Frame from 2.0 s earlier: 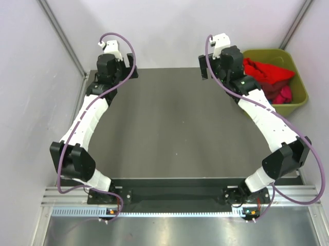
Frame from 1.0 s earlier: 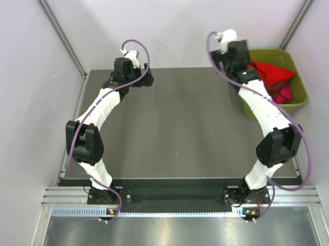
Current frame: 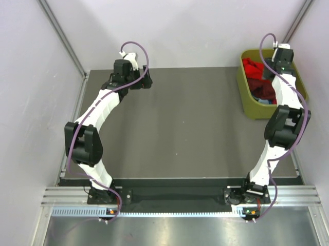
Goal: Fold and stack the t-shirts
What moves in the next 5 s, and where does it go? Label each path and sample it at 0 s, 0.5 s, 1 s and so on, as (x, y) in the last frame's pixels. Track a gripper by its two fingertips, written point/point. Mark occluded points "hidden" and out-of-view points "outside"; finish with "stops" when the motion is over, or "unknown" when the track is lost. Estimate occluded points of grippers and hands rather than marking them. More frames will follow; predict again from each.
red t-shirt: (266, 72) (256, 67) (240, 61) (183, 72) (168, 119) stops
robot's left gripper: (136, 83)/(152, 82) (137, 83)/(153, 82) (127, 82)/(143, 81) (118, 82)/(135, 81) (110, 83)/(126, 80) (100, 87)/(116, 82) (100, 91)/(116, 85) (100, 94)/(115, 88) (100, 96)/(115, 90) (108, 102)/(121, 96) (109, 100)/(122, 93)
robot's right gripper: (270, 77)/(280, 77) (274, 66)/(274, 66) (244, 25)/(244, 25) (192, 40)/(192, 39) (175, 98)/(187, 86) (147, 115)/(152, 105) (145, 120)/(148, 113) (146, 126)/(149, 120) (147, 114)/(147, 114) (146, 66)/(146, 65) (144, 101)/(148, 92)

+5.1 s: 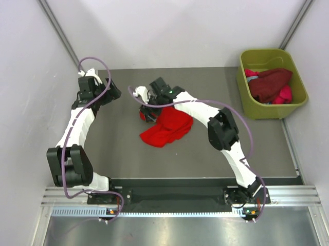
red t-shirt: (168, 119) (168, 119) (167, 119) (164, 108) (160, 71) (176, 104) stops
robot's left gripper: (107, 99)/(120, 92) (104, 100)/(118, 94) (103, 102)/(117, 95) (104, 104)/(118, 97) (110, 106)/(122, 99) (114, 105)/(127, 98) (120, 114)/(133, 109) (122, 111)/(135, 106) stops
robot's right gripper: (147, 121)/(150, 112) (143, 119)/(147, 110) (147, 118)/(147, 117) (138, 85)/(138, 85) (206, 35)/(207, 35) (194, 95)/(200, 90) (191, 116)/(194, 111) (199, 117)/(202, 115) (202, 118)/(202, 117) (199, 116)/(204, 109) (208, 121)/(208, 121)

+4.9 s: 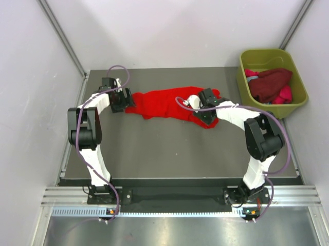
red t-shirt: (176, 105) (176, 104) (171, 99) (170, 102) (177, 115) (170, 122) stops
robot's left gripper: (124, 111)/(136, 106) (125, 112)/(134, 109) (130, 106)/(130, 106) (107, 72)/(107, 72) (114, 77)/(114, 77) (124, 91)/(134, 91) (113, 85)/(124, 84) (116, 106)/(124, 103) (118, 107)/(123, 105) (115, 108)/(118, 107) (116, 109)/(119, 107)
robot's right gripper: (207, 122)/(209, 120) (204, 92)/(204, 92) (210, 81)/(210, 80) (263, 66)/(263, 65) (240, 69)/(240, 69) (210, 87)/(217, 84) (215, 84)/(225, 80) (207, 114)/(215, 112) (205, 113)/(213, 110) (205, 113)/(213, 111) (206, 116)/(214, 114)

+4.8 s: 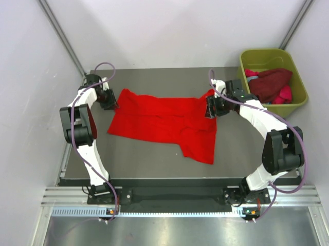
red t-shirt: (170, 122) (170, 122) (170, 122) (170, 122) (170, 122) (170, 122) (170, 122) (170, 122) (170, 122) (170, 121) (174, 110)
robot's left gripper: (116, 109)/(119, 107) (116, 108)/(120, 107) (117, 108)/(119, 107) (118, 108)/(119, 108) (117, 102)/(117, 102) (117, 99)/(117, 99) (117, 100)/(117, 100) (117, 100)/(117, 100) (117, 100)/(117, 100) (116, 96)/(116, 96) (104, 70)/(104, 70)
robot's right gripper: (206, 116)/(214, 113) (206, 116)/(214, 114) (206, 116)/(214, 114) (206, 116)/(215, 114) (207, 121)/(216, 118) (209, 129)/(216, 126) (209, 128)/(214, 126) (210, 128)/(214, 126) (212, 129)/(212, 129) (217, 100)/(218, 100) (248, 62)/(248, 62)

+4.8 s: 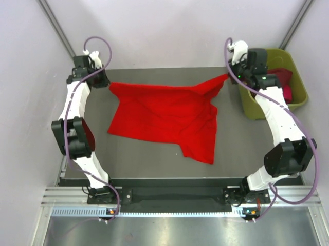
red t-shirt: (170, 115) (182, 100) (190, 109) (177, 140) (168, 149) (168, 136) (168, 119) (167, 114) (167, 109) (177, 98) (188, 108)
robot's left gripper: (110, 83)/(110, 83) (93, 59)/(93, 59) (62, 64)/(62, 64) (85, 81)/(85, 81) (113, 113)/(113, 113) (115, 85)/(115, 85) (114, 83)/(114, 83) (116, 77)/(116, 77) (112, 69)/(112, 69) (102, 55)/(102, 55) (79, 62)/(79, 62)
robot's right gripper: (230, 75)/(230, 75) (275, 57)/(275, 57) outside (290, 82)/(290, 82) (232, 108)/(232, 107) (224, 72)/(224, 72) (217, 72)/(217, 72) (216, 68)/(216, 68) (226, 58)/(226, 58) (260, 50)/(261, 50) (305, 90)/(305, 89)

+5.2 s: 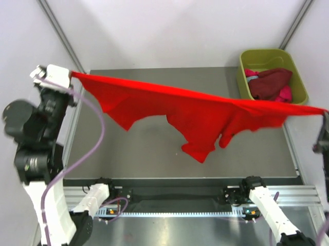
red t-shirt: (191, 112) (190, 140) (166, 159) (164, 131) (166, 120) (164, 114) (164, 113) (164, 121) (163, 123) stops
robot's left gripper: (70, 71)/(70, 71) (61, 77)/(61, 77) (109, 109)/(109, 109) (111, 90)/(111, 90) (110, 81)/(110, 81) (108, 75)/(108, 75) (107, 76)/(107, 76) (109, 86)/(109, 86) (108, 95)/(108, 95) (109, 103)/(109, 103) (109, 109)/(109, 109)
robot's right gripper: outside outside (241, 108)/(241, 108) (221, 76)/(221, 76) (216, 69)/(216, 69) (216, 69)/(216, 69) (219, 62)/(219, 61) (215, 84)/(215, 84) (215, 89)/(216, 89) (212, 102)/(212, 102) (213, 107)/(213, 107)

